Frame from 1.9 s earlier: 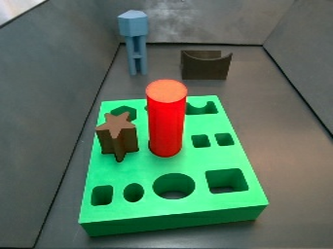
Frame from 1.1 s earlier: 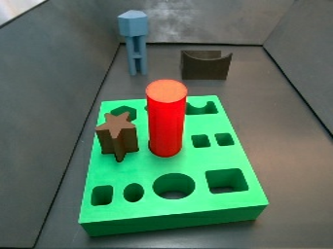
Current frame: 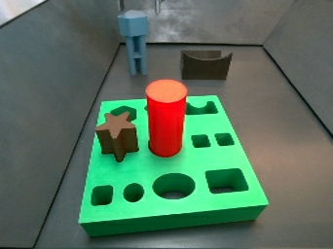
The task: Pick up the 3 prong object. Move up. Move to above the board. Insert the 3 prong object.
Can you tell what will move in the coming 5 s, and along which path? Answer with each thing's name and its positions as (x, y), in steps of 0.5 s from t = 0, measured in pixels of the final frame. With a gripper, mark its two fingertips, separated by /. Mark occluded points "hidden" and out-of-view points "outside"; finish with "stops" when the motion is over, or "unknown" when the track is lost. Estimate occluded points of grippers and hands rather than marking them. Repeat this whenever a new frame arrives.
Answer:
blue three-prong object: (134, 42) (134, 42) (134, 42) (133, 41) (132, 41) (131, 37) (130, 20) (137, 3) (142, 0) (142, 0) (148, 0)
gripper: (157, 13)/(125, 11) (153, 19)/(122, 16) (150, 28)/(121, 25) (141, 36)/(129, 35) (140, 36)/(128, 34) (139, 32)/(127, 31) (139, 14)/(125, 13) outside outside outside outside

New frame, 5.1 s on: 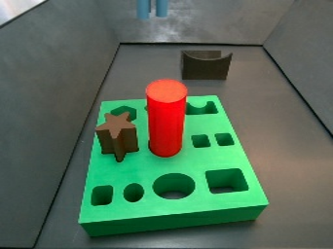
blue three-prong object: (150, 0) (161, 0) (162, 0) (162, 2) (159, 14) (157, 22) (154, 34) (152, 48) (154, 55) (155, 60) (157, 65)
gripper: outside outside outside outside outside outside/(153, 4) (169, 19)/(150, 24) (166, 34)/(148, 40) (168, 40)/(149, 46) (169, 48)/(150, 54) (171, 53)/(154, 59)

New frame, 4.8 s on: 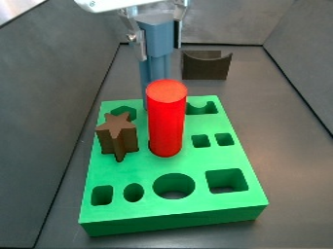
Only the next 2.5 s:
blue three-prong object: (156, 63) (159, 67) (157, 69) (155, 71) (156, 76) (163, 87)
green shape board: (168, 161) (168, 161) (168, 160) (167, 160) (164, 154) (166, 151)
red cylinder: (166, 121) (166, 121) (165, 120) (164, 120) (162, 115) (164, 112)
brown star peg: (118, 137) (118, 137) (117, 136) (117, 136) (115, 132) (119, 127)
gripper: (170, 51)/(152, 57) (172, 54)/(155, 60) (170, 58)/(152, 64) (169, 59)/(151, 65) (168, 65)/(150, 71) (176, 79)/(158, 84)

